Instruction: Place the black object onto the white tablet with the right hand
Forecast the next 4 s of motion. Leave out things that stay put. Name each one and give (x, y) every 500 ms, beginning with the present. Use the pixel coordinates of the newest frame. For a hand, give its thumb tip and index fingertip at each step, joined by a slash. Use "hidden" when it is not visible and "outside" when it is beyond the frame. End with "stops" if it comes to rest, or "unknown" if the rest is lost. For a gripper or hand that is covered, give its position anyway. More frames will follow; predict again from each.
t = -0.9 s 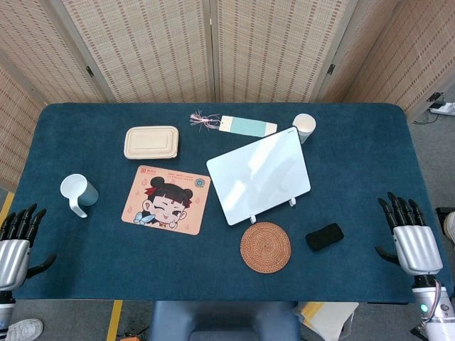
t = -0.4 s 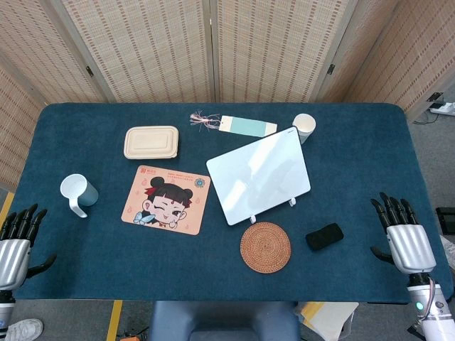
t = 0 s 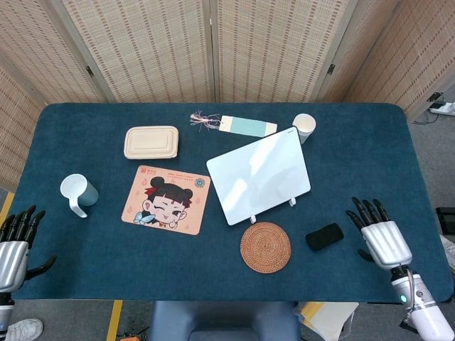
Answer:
black eraser: (325, 237) (325, 237) (325, 237) (326, 232) (302, 207) (277, 186) (269, 177) stops
right robot hand: (358, 251)/(347, 211) (331, 225)/(329, 204) (320, 221)/(317, 202) (320, 215)/(318, 194) (301, 190)/(300, 166) (276, 170)/(275, 146) (267, 163)/(267, 139) (270, 169)/(265, 150) (333, 222)/(325, 182)

